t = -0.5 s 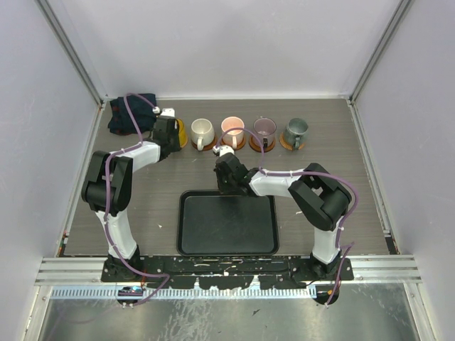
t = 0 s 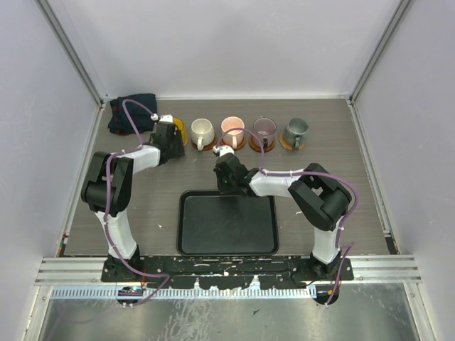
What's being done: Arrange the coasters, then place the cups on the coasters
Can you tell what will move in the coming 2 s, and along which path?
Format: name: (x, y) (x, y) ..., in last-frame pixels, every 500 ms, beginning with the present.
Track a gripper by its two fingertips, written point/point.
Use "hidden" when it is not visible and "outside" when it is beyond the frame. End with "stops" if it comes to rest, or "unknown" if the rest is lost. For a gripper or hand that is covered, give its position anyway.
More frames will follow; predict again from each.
robot's left gripper: (166, 152)/(180, 150) (157, 143)/(174, 139) (137, 160)/(157, 154) (127, 177)/(147, 168) (121, 187)/(145, 174)
robot's right gripper: (219, 186)/(219, 186) (226, 180)/(226, 180) (270, 161)/(273, 162) (306, 157)/(324, 165) (321, 161)/(341, 175)

